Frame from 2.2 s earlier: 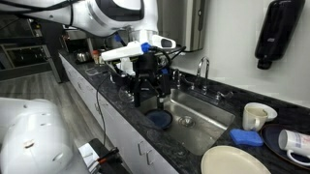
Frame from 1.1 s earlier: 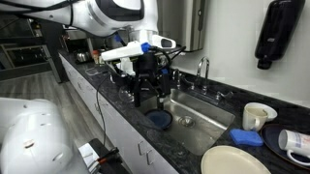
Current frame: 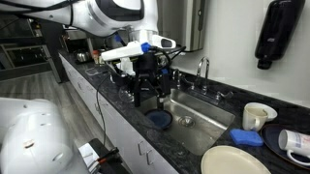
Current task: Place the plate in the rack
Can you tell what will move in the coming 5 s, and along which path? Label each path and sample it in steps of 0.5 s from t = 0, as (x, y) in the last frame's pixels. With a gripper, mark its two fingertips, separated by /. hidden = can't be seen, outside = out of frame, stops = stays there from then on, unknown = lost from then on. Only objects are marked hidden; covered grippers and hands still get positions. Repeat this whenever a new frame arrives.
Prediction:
gripper: (161, 109)/(140, 106) (161, 109)/(140, 106) (161, 109)/(140, 106) (161, 109)/(140, 106) (161, 109)/(140, 106) (169, 111)/(150, 107) (188, 125)/(169, 119) (209, 142)/(187, 132) (218, 152)/(197, 140) (225, 161)/(206, 150) (219, 162)/(211, 158)

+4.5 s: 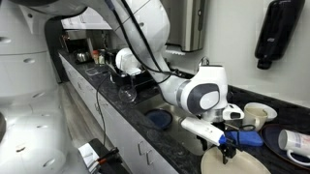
beige plate: (236, 170) (238, 170) (240, 169) (226, 147) (203, 122) (185, 100) (180, 94) (173, 84) (158, 62) (138, 49) (131, 49)
gripper: (226, 161)/(206, 149) (220, 163)/(211, 157) (215, 153)/(214, 152) (210, 125)/(209, 124) (188, 101)/(187, 100) (174, 80)/(174, 80) (172, 78)/(171, 77) (169, 71)/(168, 70) (157, 47)/(156, 46) (139, 34)/(138, 33) (122, 35)/(121, 34)

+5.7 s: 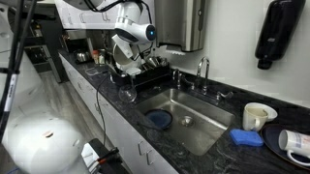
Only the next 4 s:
beige plate: (125, 53) (128, 56) (130, 60) stops
gripper: (121, 40)/(120, 39) (122, 42)/(122, 41) (123, 47)/(123, 47) (124, 51)/(123, 51) (123, 51)/(123, 51) (122, 52)/(122, 52) (122, 54)/(117, 50) (130, 53)/(119, 47) (141, 51)/(128, 47)

